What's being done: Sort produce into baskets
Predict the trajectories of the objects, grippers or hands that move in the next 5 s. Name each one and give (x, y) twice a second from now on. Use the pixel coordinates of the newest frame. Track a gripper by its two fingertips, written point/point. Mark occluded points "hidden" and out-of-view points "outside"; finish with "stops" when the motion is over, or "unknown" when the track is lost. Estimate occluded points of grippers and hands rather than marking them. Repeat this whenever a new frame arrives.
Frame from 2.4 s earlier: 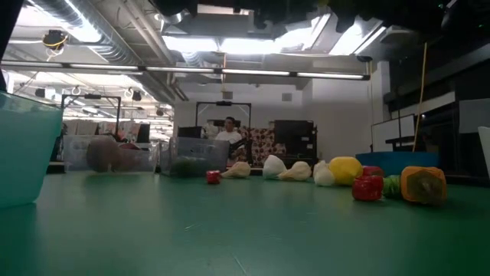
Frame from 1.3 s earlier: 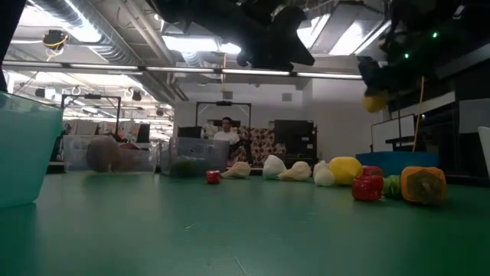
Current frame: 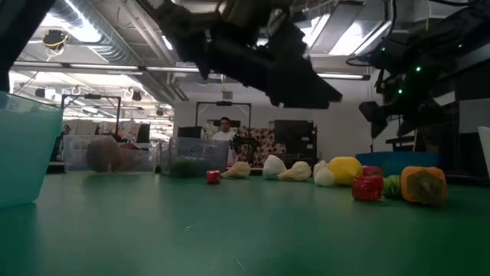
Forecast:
yellow lemon: (345, 171) (345, 171) (344, 171) (342, 171) (343, 162) (346, 140) (346, 61) (341, 18) stops
robot's left gripper: (330, 104)/(341, 97) (347, 133)/(362, 135) (337, 154)/(354, 161) (333, 167)/(350, 173) (333, 168)/(348, 171) (337, 136)/(352, 134) (336, 57)/(349, 37) (332, 27)/outside stops
robot's right gripper: (375, 140)/(401, 139) (373, 138)/(398, 139) (373, 139)/(398, 139) (371, 139)/(395, 140) (359, 134)/(380, 139) (338, 83)/(350, 99) outside/(370, 17) (372, 21)/(361, 24) (348, 24)/(346, 21) (346, 16)/(345, 12) (334, 28)/(335, 22)

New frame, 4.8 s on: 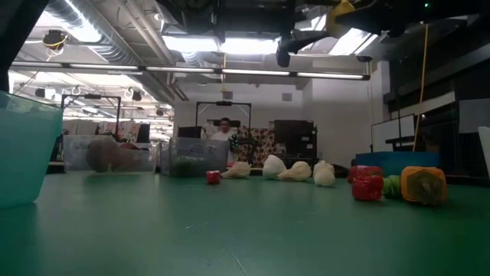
yellow lemon: (341, 19) (342, 18) (342, 18) (352, 20) (378, 24) (396, 59) (398, 122) (394, 146) (394, 152) hidden hidden
robot's left gripper: (332, 28)/outside (332, 28)/outside (332, 30)/(340, 2) (333, 29)/outside (318, 68)/(327, 37) (310, 40)/(315, 6) (270, 1)/outside outside (227, 41)/(237, 29) (226, 52)/(238, 40) (254, 78)/(274, 71)
robot's right gripper: (338, 20)/(337, 15) (334, 30)/(336, 25) (334, 31)/(336, 27) (335, 32)/(337, 28) (353, 52)/(363, 45) (386, 100)/(403, 96) (388, 130)/(407, 129) (384, 158)/(403, 155) (382, 162)/(401, 159) (370, 152)/(395, 148) (371, 144)/(393, 140)

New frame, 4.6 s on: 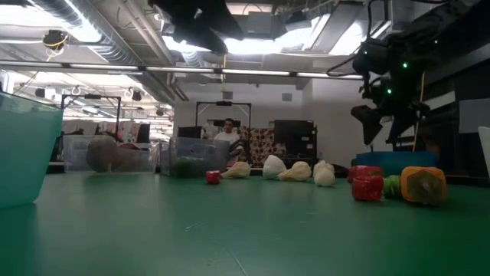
white garlic bulb: (276, 168) (276, 168) (276, 168) (276, 168) (276, 168) (276, 168) (276, 168) (277, 168) (277, 162) (273, 130) (192, 30)
robot's left gripper: (230, 51)/(243, 39) (254, 92)/(274, 87) (247, 110)/(269, 105) (247, 114)/(269, 105) (259, 119)/(280, 115) (268, 127)/(284, 127) (266, 152)/(283, 154) (267, 164)/(283, 167) (270, 161)/(282, 162) (265, 127)/(275, 125) (194, 40)/(197, 22)
robot's right gripper: (368, 147)/(393, 143) (372, 144)/(394, 140) (368, 128)/(391, 129) (368, 123)/(389, 125) stops

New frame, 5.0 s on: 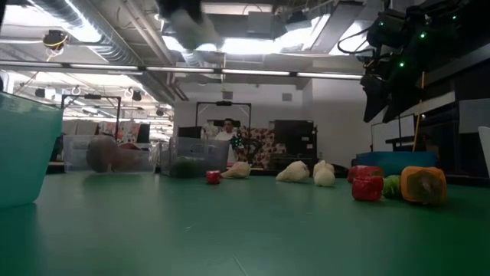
robot's left gripper: (194, 40)/(197, 22) outside outside outside outside (87, 75)/(85, 73) (168, 74)/(184, 74) (243, 92)/(257, 95) (272, 115)/(279, 111) (303, 111)/(318, 101) (293, 99)/(303, 94)

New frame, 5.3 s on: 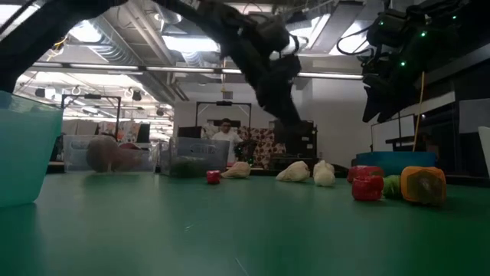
cream garlic bulb: (294, 172) (294, 172) (293, 172) (291, 172) (293, 170) (294, 144) (253, 87) (127, 4) hidden hidden hidden
robot's left gripper: (294, 123)/(299, 120) (301, 140)/(299, 138) (303, 170)/(299, 171) (297, 174)/(295, 176) (298, 174)/(299, 174) (308, 154)/(309, 154) (260, 92)/(257, 85) (136, 15)/outside outside outside outside
robot's right gripper: (366, 124)/(381, 125) (364, 123)/(379, 124) (363, 122)/(379, 124) (363, 122)/(378, 125) (358, 118)/(373, 121) (358, 119)/(373, 122) (358, 119)/(373, 122) (357, 118)/(372, 122) (355, 115)/(368, 123) stops

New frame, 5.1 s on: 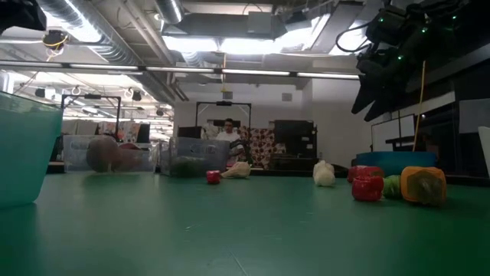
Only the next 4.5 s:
robot's left gripper: outside outside outside outside (95, 99)/(84, 87) (201, 111)/(217, 111) (265, 118)/(281, 121) (260, 132)/(274, 138) (293, 139)/(293, 139) (310, 85)/(310, 85)
robot's right gripper: (354, 115)/(368, 123) (355, 115)/(367, 123) (355, 115)/(367, 123) (355, 115)/(367, 123) (356, 116)/(368, 123) (357, 117)/(370, 124) (357, 116)/(369, 124) (356, 116)/(369, 124) (351, 112)/(364, 120) (341, 105)/(354, 114)

